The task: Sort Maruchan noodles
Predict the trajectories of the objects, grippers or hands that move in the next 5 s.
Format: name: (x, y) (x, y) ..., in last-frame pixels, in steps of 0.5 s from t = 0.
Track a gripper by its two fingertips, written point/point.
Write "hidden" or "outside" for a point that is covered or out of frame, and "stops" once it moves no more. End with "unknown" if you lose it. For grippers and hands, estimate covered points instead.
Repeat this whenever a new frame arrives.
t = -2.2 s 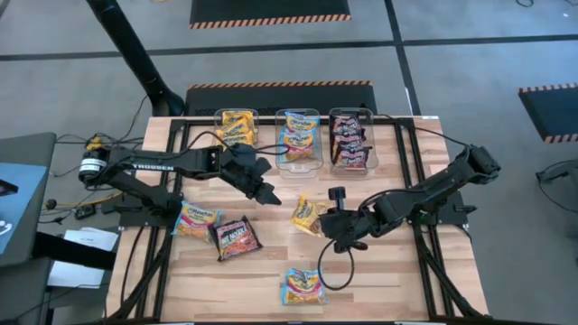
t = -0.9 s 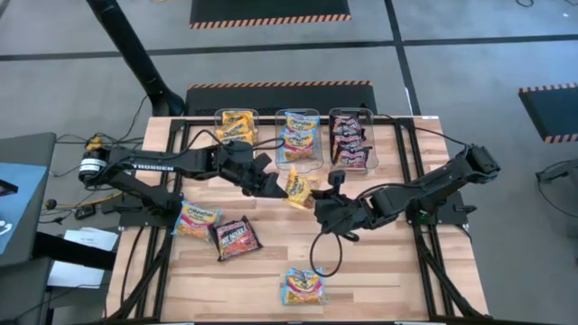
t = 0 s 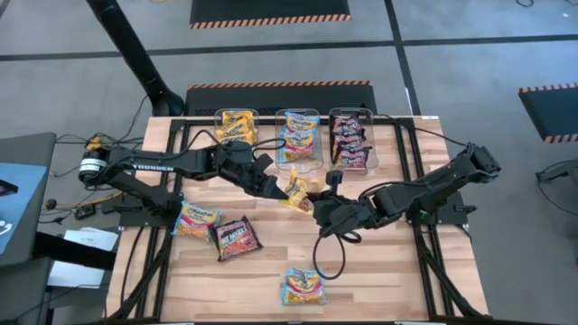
yellow noodle packet: (301, 192) (295, 193) (293, 192) (296, 194) (297, 203) (291, 219) (289, 224) stops
robot's left gripper: (285, 195)/(289, 195) (287, 196)/(288, 197) (289, 193)/(289, 193) (287, 196)/(287, 196) (282, 196)/(282, 196) (280, 197)/(280, 197) (276, 196)/(276, 196) (267, 192)/(267, 192) (269, 188)/(269, 193) stops
robot's right gripper: (305, 195)/(305, 195) (303, 190)/(303, 190) (302, 191)/(302, 191) (303, 196)/(303, 196) (304, 207)/(304, 207) (297, 218)/(297, 218) (295, 226)/(295, 226) (292, 232)/(292, 227) (291, 236)/(289, 224) stops

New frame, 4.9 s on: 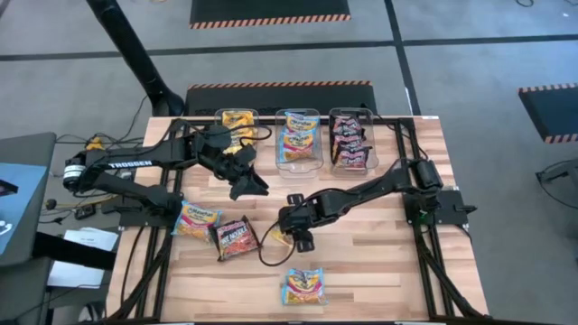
yellow noodle packet: (290, 227) (289, 226) (295, 219) (301, 211) (304, 199) (300, 186) (293, 178) (290, 178) stops
robot's left gripper: (268, 187)/(268, 191) (268, 187)/(268, 192) (267, 187)/(267, 192) (267, 184)/(268, 188) (270, 176)/(273, 179) (274, 176)/(276, 179) stops
robot's right gripper: (290, 235)/(288, 222) (291, 235)/(290, 227) (293, 232)/(292, 231) (303, 225)/(303, 224) (307, 207)/(307, 206) (301, 193)/(301, 192) (293, 186)/(293, 185) (288, 186)/(288, 185) (286, 187)/(286, 186) stops

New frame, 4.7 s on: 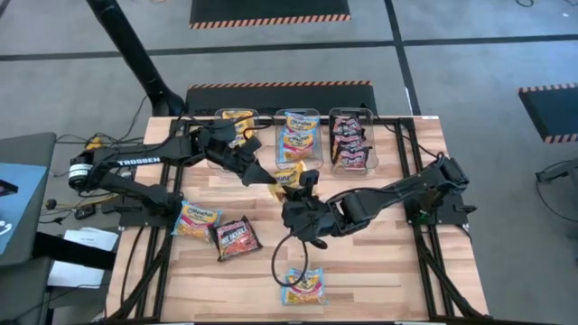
yellow noodle packet: (287, 181) (288, 179) (282, 178) (267, 166) (251, 143) (239, 136) (237, 143) (236, 150) (236, 156) stops
robot's left gripper: (276, 180)/(277, 182) (277, 179)/(277, 179) (275, 176)/(275, 176) (262, 168)/(262, 168) (251, 139)/(251, 139) (240, 134)/(240, 134) (240, 145)/(240, 145) (232, 149)/(232, 149) (223, 151)/(224, 152) (219, 152)/(223, 155) (221, 147)/(225, 151)
robot's right gripper: (282, 187)/(283, 186) (282, 188)/(283, 183) (286, 196)/(288, 184) (295, 197)/(300, 184) (298, 192)/(301, 180) (299, 189)/(302, 177) (299, 189)/(302, 177) (299, 188)/(302, 176) (298, 187)/(302, 175) (298, 187)/(302, 175) (295, 204)/(298, 190)

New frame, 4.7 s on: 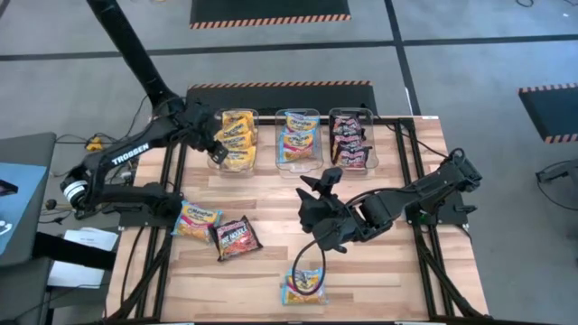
robot's left gripper: (219, 146)/(224, 150) (225, 154)/(228, 157) (230, 167)/(234, 171) (232, 169)/(235, 174) (234, 166)/(238, 171) stops
robot's right gripper: (297, 188)/(302, 175) (300, 224)/(301, 210) (305, 250)/(303, 236) (312, 275)/(306, 262) (315, 282)/(308, 270) (319, 285)/(313, 274) (318, 284)/(315, 279) (318, 285)/(314, 276) (314, 289)/(309, 278) (313, 285)/(310, 280) (313, 278)/(313, 277)

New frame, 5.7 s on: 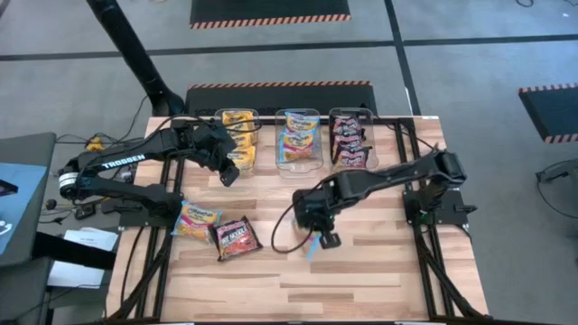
blue noodle packet: (307, 234) (308, 182) (306, 157) (302, 144) (296, 147) (296, 154) stops
robot's left gripper: (236, 165)/(239, 170) (236, 165)/(239, 170) (236, 165)/(239, 170) (236, 165)/(239, 170) (236, 165)/(239, 169) (236, 165)/(239, 169) (236, 165)/(239, 169) (235, 166)/(238, 170) (232, 168)/(236, 172) (219, 187)/(222, 191) (215, 201)/(218, 206)
robot's right gripper: (310, 233)/(310, 233) (312, 186)/(312, 186) (307, 142)/(307, 142) (307, 132)/(307, 132) (301, 146)/(301, 146) (300, 147)/(300, 147) (298, 149)/(299, 147) (299, 152)/(302, 144) (302, 149)/(305, 140) (301, 160)/(303, 151) (308, 176)/(309, 166)

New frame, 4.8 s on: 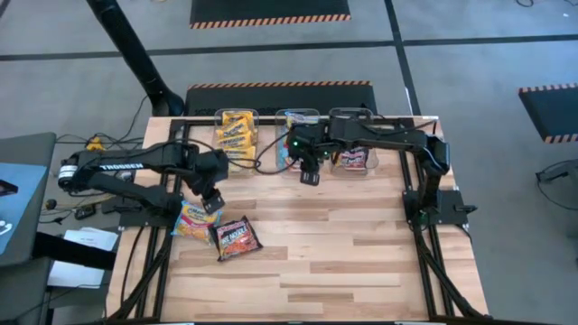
black and red noodle packet: (236, 238) (236, 238) (236, 238) (236, 238) (236, 238) (240, 237) (251, 231) (256, 230) (266, 229) (277, 220) (283, 216)
robot's left gripper: (216, 196)/(219, 201) (220, 205)/(223, 213) (230, 216)/(233, 224) (233, 230)/(236, 239) (232, 232)/(235, 240) (239, 235)/(239, 235) (251, 231)/(251, 231) (255, 230)/(255, 230) (262, 231)/(262, 231) (274, 221)/(274, 221) (280, 213)/(280, 213)
robot's right gripper: (302, 167)/(303, 158) (314, 191)/(315, 181) (318, 211)/(318, 200) (319, 217)/(319, 206) (319, 217)/(318, 206) (319, 217)/(319, 205) (323, 214)/(323, 206) (324, 217)/(324, 207) (336, 209)/(336, 199) (338, 203)/(338, 194) (337, 211)/(337, 203)

